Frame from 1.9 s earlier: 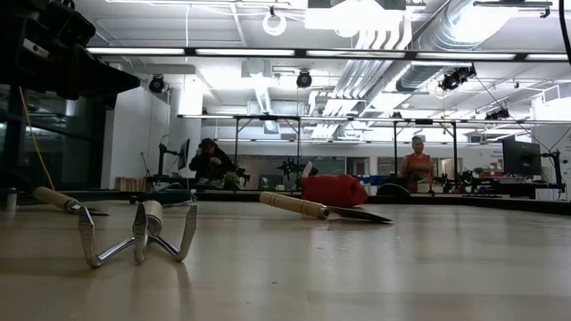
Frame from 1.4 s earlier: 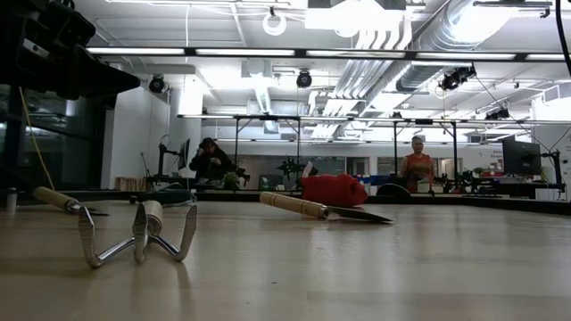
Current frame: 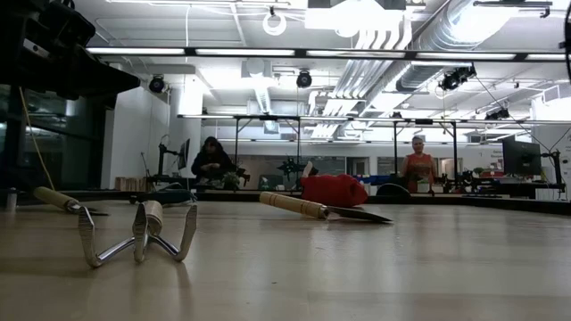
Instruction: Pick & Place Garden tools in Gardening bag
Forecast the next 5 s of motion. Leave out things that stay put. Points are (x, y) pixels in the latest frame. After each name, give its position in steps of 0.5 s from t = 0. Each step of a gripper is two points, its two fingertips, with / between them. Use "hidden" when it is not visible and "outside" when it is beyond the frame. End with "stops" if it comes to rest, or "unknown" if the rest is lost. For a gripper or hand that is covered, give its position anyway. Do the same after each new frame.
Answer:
red gardening gloves: (334, 191) (334, 191) (334, 191) (334, 191) (334, 191) (334, 191) (335, 191) (337, 191) (339, 192) (366, 162) (430, 87)
robot's right gripper: outside outside outside (292, 23)/(295, 31) (292, 117)/(299, 119) (315, 158)/(321, 158) (323, 167)/(331, 170) (336, 184)/(344, 185) (340, 198)/(345, 199) (361, 187)/(361, 187) (432, 94)/(433, 96)

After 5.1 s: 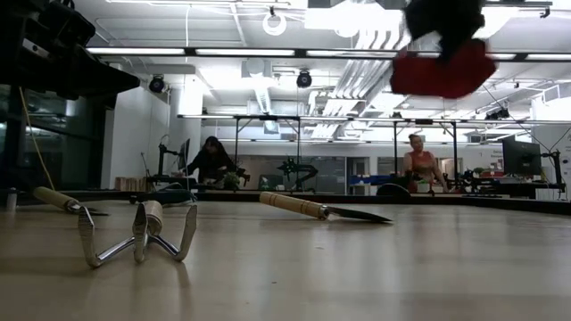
red gardening gloves: (443, 72) (516, 7) hidden hidden hidden hidden hidden hidden hidden hidden hidden
robot's right gripper: (450, 69)/(451, 72) outside outside outside outside outside outside outside outside outside (461, 161)/(461, 159)

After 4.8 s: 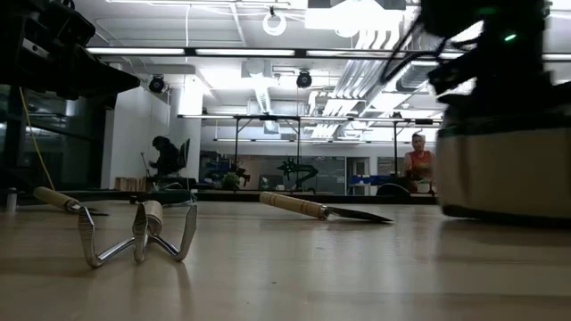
beige and green gardening bag: (522, 161) (445, 161) (378, 158) (376, 157) (368, 158) (359, 160) stops
robot's right gripper: (506, 153)/(506, 152) (417, 167)/(416, 166) (354, 156)/(353, 155) (352, 154)/(351, 154) (351, 153)/(347, 152) (338, 130)/(337, 130) (344, 119)/(344, 120) (391, 106)/(393, 108) (422, 59)/(426, 63) (460, 80)/(470, 86) (455, 74)/(465, 77)

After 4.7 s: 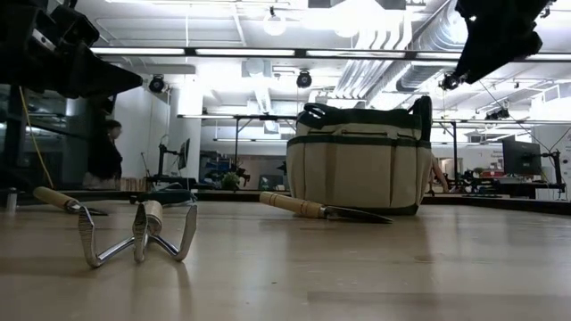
robot's left gripper: (140, 82)/(140, 82) (157, 84)/(157, 84) (167, 122)/(168, 122) (160, 134)/(172, 128) (152, 174)/(167, 171) (148, 184)/(164, 181) (154, 202)/(170, 201) (147, 212)/(162, 213) (146, 214)/(151, 214) (145, 215)/(146, 215) (151, 212)/(151, 212)
robot's right gripper: (458, 76)/(468, 82) (455, 74)/(465, 77) (457, 75)/(467, 80) (456, 74)/(466, 79) (459, 80)/(469, 83) (473, 101)/(484, 103) stops

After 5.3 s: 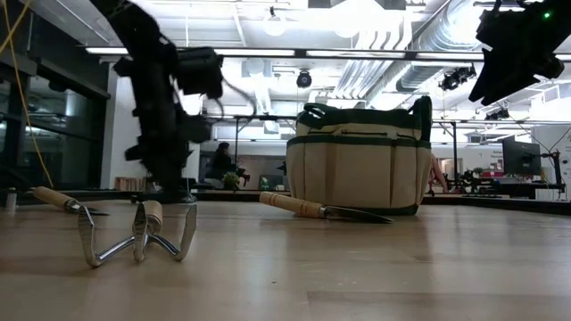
dark green pruning shears: (168, 196) (186, 184) (205, 171) (224, 159) (235, 137) (249, 116) (273, 96) (277, 86) (292, 83) (304, 81) (306, 87)
robot's left gripper: (178, 194)/(178, 194) (228, 145)/(228, 145) (235, 91)/(235, 91) (234, 62)/(234, 61) (240, 42)/(240, 42) (249, 15)/(249, 15) outside outside outside outside outside

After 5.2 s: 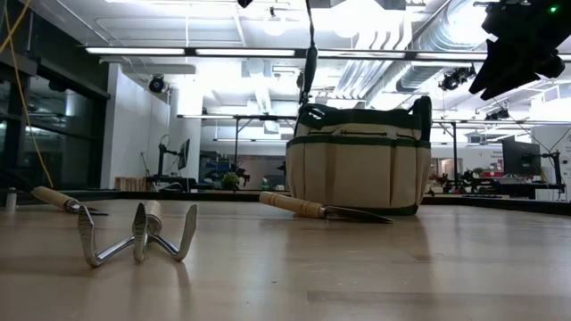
dark green pruning shears: (306, 93) (296, 96) (286, 100) (288, 113) (291, 124) (293, 130) (294, 135) (294, 140) stops
robot's left gripper: outside (284, 5)/(284, 5) (273, 1)/(273, 0) (276, 4)/(276, 4) (285, 20)/(285, 20) (294, 39)/(294, 39) (296, 45)/(296, 45) (291, 58)/(291, 58) (289, 58)/(289, 58) (287, 64)/(291, 60) (280, 62)/(290, 53)

